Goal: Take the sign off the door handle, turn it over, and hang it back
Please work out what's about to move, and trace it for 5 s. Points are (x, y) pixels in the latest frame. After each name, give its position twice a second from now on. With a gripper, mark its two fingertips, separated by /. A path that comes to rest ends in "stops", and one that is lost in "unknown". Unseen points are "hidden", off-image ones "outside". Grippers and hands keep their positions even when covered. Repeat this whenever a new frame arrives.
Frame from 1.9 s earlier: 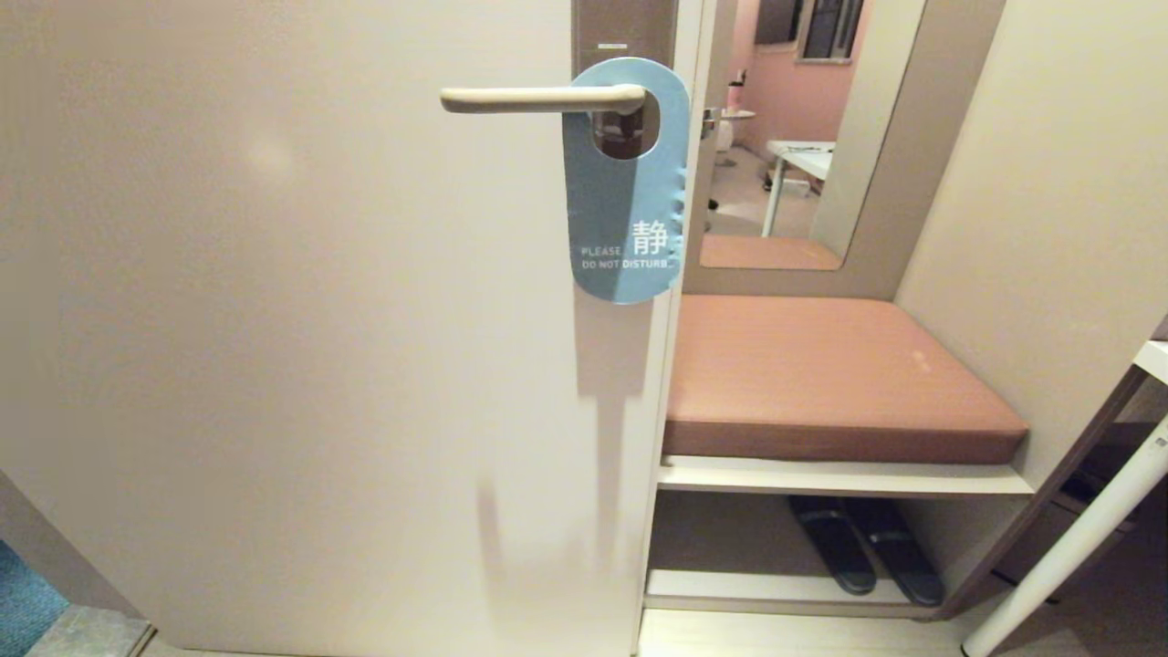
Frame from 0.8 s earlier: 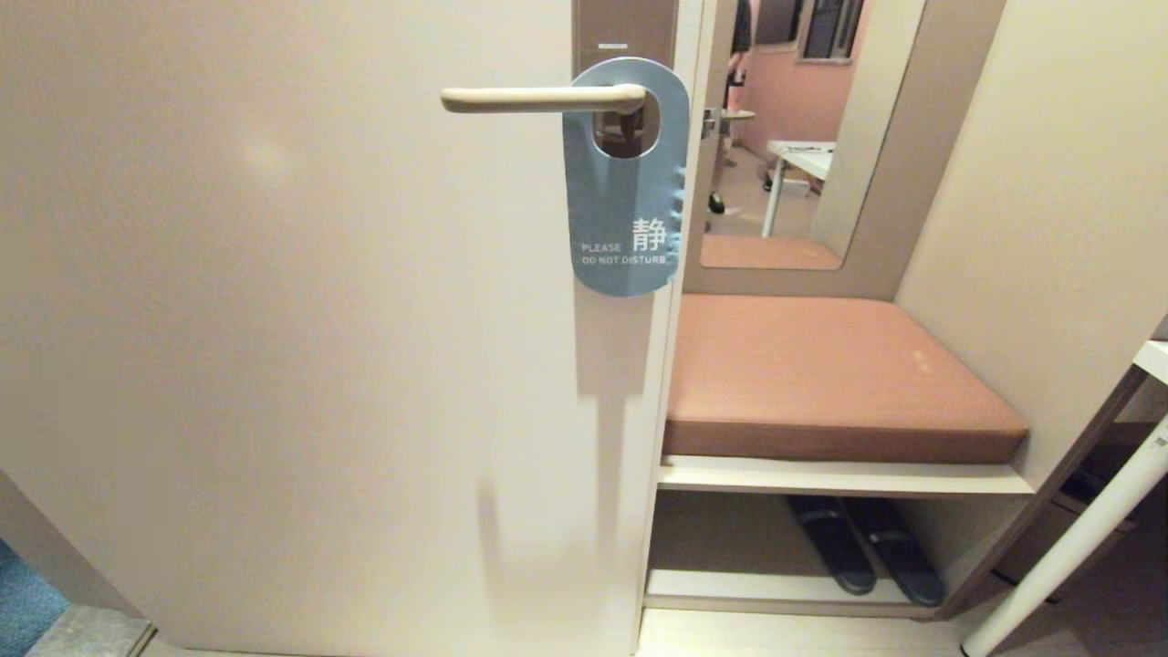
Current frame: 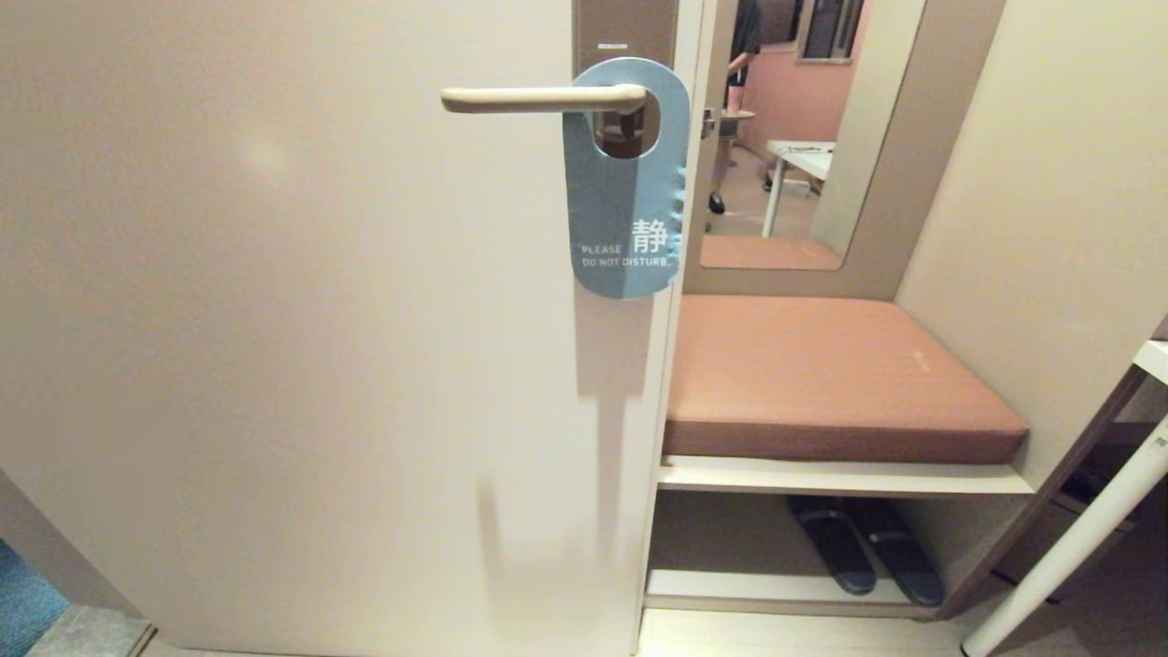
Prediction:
robot's right gripper: outside outside outside outside (1044, 294)/(1046, 293) (937, 280)/(938, 279) (869, 271)/(869, 270) (780, 231)/(780, 230) (726, 224)/(726, 223) (716, 247)/(719, 212) (706, 253)/(709, 196)

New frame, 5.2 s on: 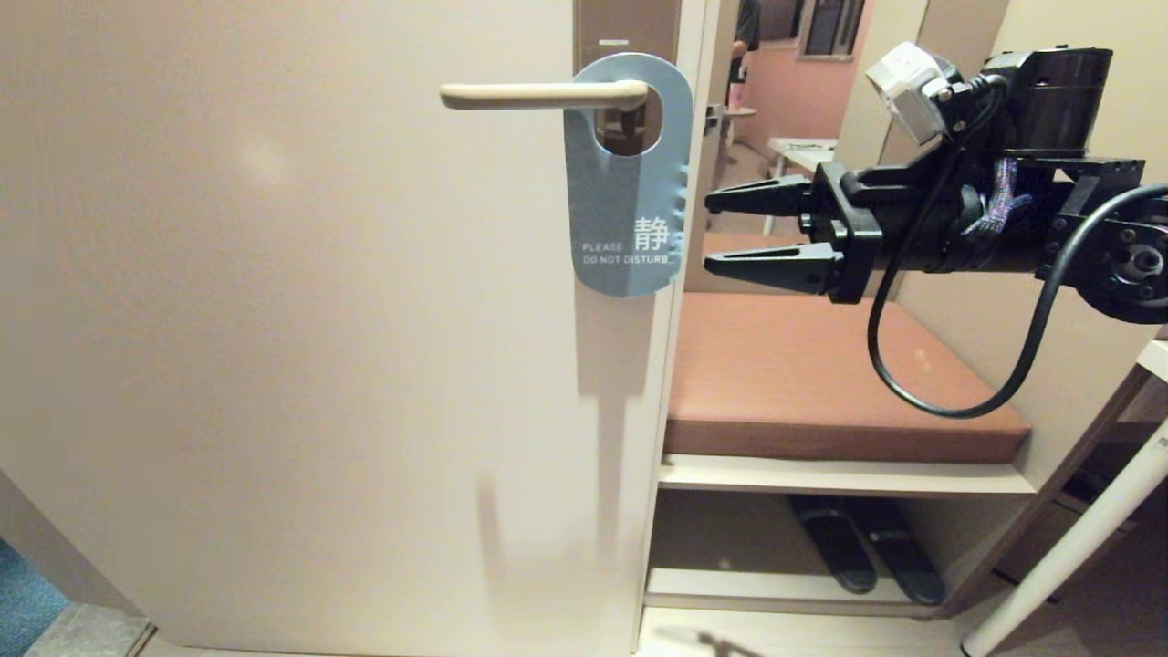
robot's right gripper: (705, 255)/(707, 194) (698, 261)/(696, 197) (686, 268)/(678, 205) (668, 261)/(661, 201) (664, 266)/(658, 206) (664, 267)/(661, 210) (664, 263)/(663, 210) (658, 252)/(659, 200) (646, 244)/(647, 193) (621, 227)/(621, 177) (604, 225)/(606, 173)

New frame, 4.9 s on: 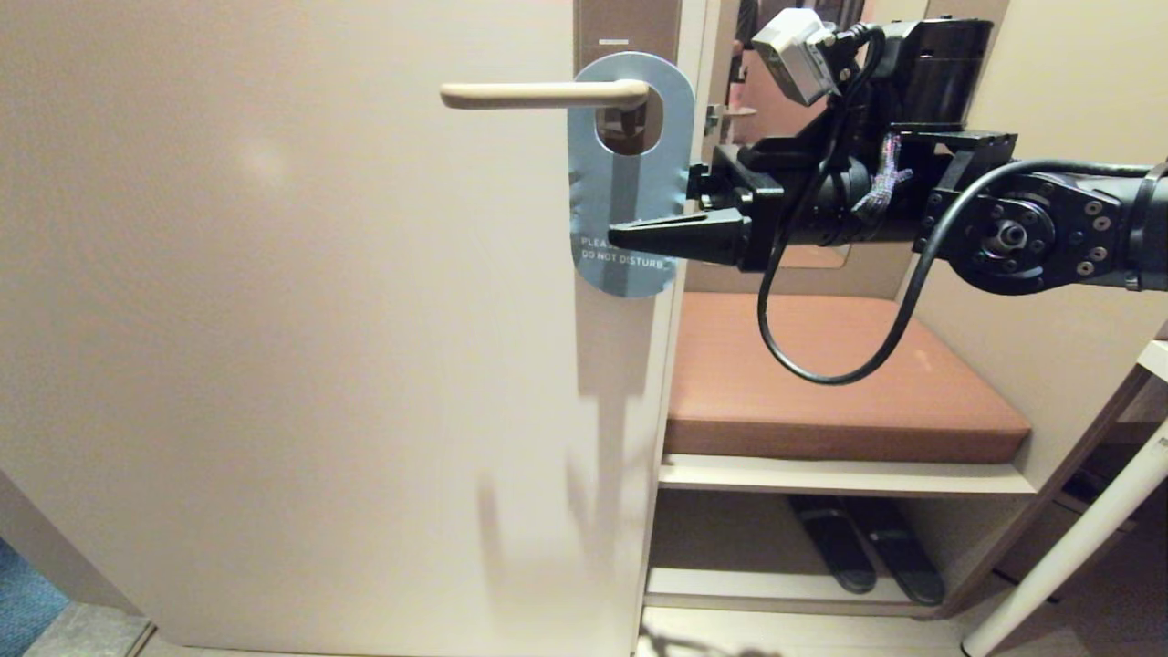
blue do-not-disturb sign: (628, 177) (629, 179) (631, 181) (633, 182) (639, 179) (645, 175) (649, 167) (639, 173) (615, 167) (596, 159) (588, 160)
robot's right gripper: (606, 227)/(608, 175) (599, 218)/(602, 167) (595, 205)/(598, 175) (600, 193)/(600, 192) (607, 185)/(607, 184) (618, 180)/(618, 179) (618, 176)/(618, 174) (607, 174)/(608, 173) (582, 162)/(583, 161) (569, 163)/(571, 162) (564, 161)/(567, 160)

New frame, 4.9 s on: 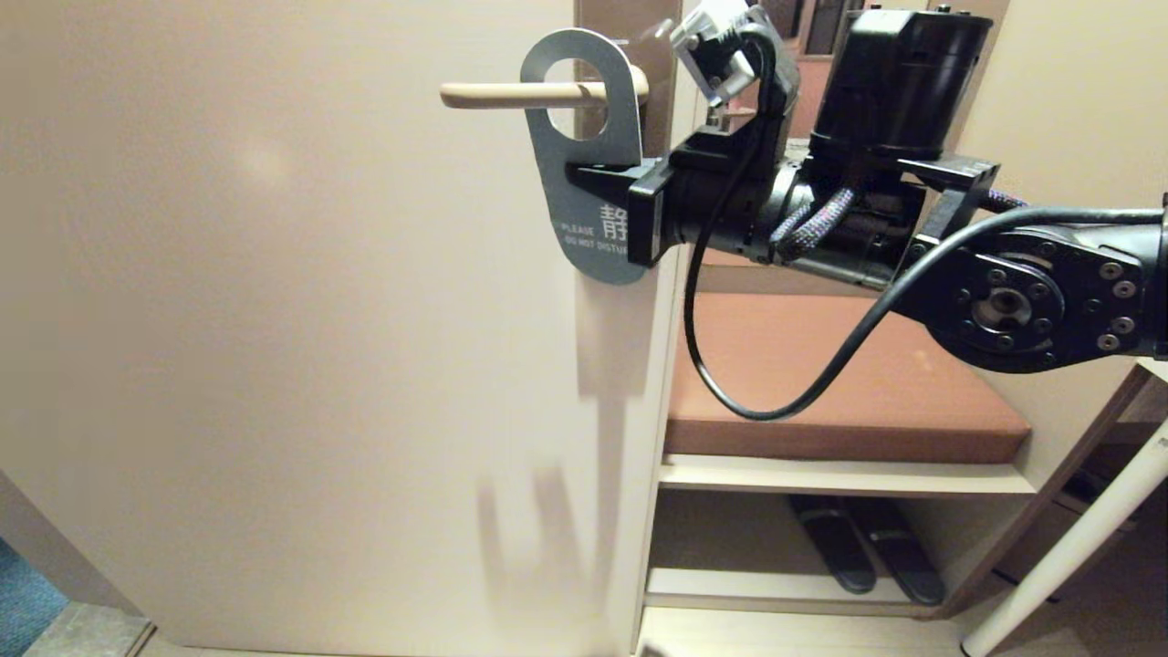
blue do-not-disturb sign: (588, 159) (588, 162) (573, 164) (557, 165) (541, 165) (524, 160) (507, 155) (488, 157) (482, 164) (477, 172) (481, 178)
robot's right gripper: (564, 162)/(566, 161) (567, 162)/(569, 161) (555, 172)/(558, 171) (545, 171)/(548, 170) (517, 156)/(520, 156) (511, 160)/(514, 159) (483, 151)/(487, 151) (453, 145)/(457, 145) (434, 152)/(439, 151) (438, 160)/(442, 160) (453, 166)/(457, 165)

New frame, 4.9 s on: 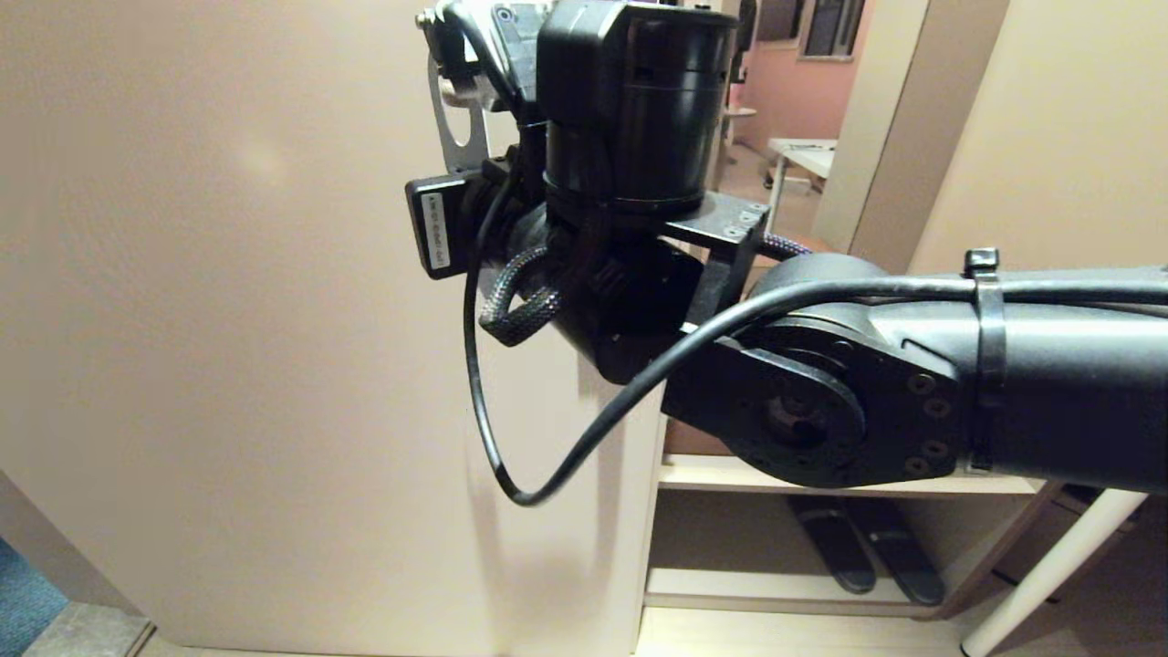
blue do-not-disturb sign: (473, 179) (531, 173) (590, 167) (736, 172) (941, 185) (1108, 227) (1155, 401) (1160, 574) (1159, 639) hidden hidden
robot's right gripper: (449, 165)/(453, 165) (496, 154)/(500, 154) (551, 153)/(555, 152) (704, 182)/(708, 181) (936, 166)/(940, 166) (1083, 208)/(1087, 207) (1135, 379)/(1139, 379) (1150, 592)/(1153, 591) outside outside outside

